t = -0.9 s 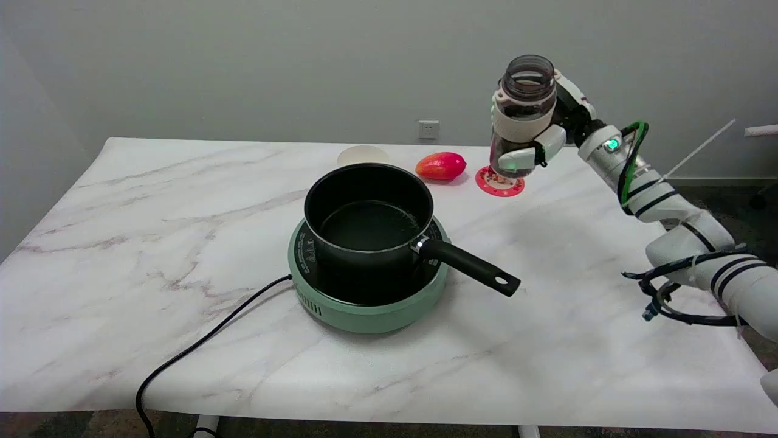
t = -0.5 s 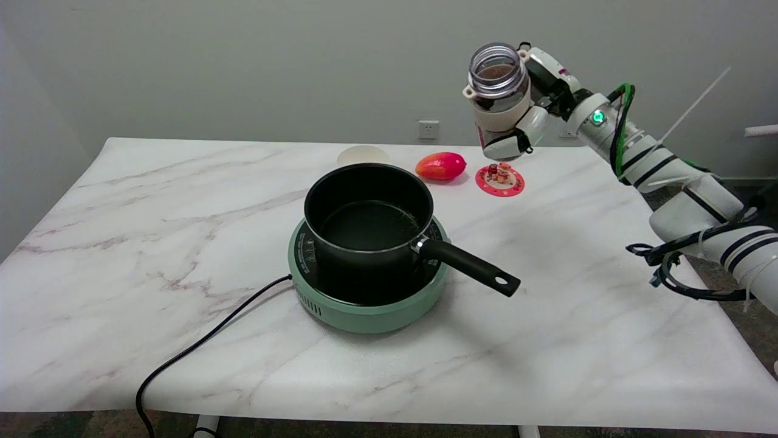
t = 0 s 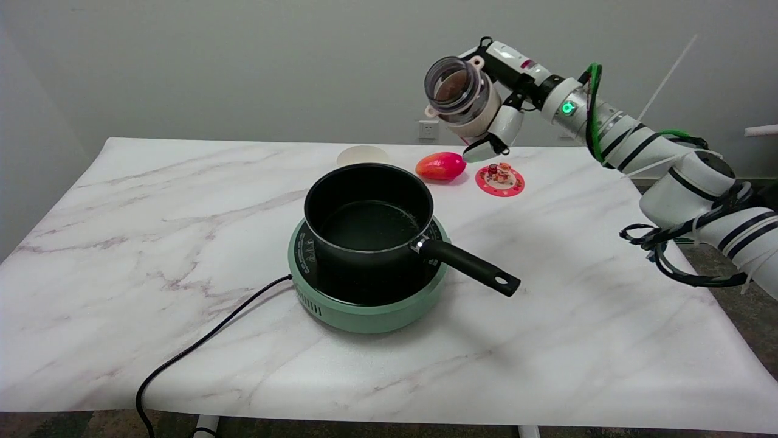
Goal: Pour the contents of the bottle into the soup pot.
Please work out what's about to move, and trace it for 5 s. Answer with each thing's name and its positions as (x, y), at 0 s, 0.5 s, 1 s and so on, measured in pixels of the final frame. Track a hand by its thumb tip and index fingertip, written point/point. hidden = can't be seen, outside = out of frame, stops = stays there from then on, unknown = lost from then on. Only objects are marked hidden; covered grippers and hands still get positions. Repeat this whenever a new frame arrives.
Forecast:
clear bottle with beige sleeve: (469, 107) (442, 127) (430, 141) (424, 148) (425, 144) (425, 137) (428, 130) (431, 125) (435, 119) (437, 113) (438, 106)
white five-fingered robot hand: (466, 156)/(444, 96) (444, 173)/(413, 111) (439, 183)/(401, 124) (439, 189)/(394, 131) (447, 183)/(395, 129) (451, 173)/(395, 125) (454, 165)/(393, 121) (457, 159)/(392, 118) (460, 152)/(392, 115) (462, 145)/(391, 110) (464, 138)/(391, 103)

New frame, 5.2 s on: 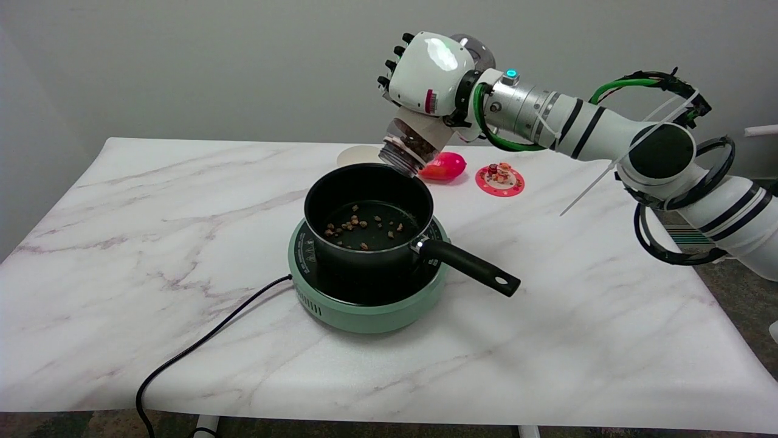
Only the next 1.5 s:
white five-fingered robot hand: (464, 135)/(391, 101) (461, 134)/(386, 102) (458, 133)/(380, 103) (455, 133)/(374, 103)

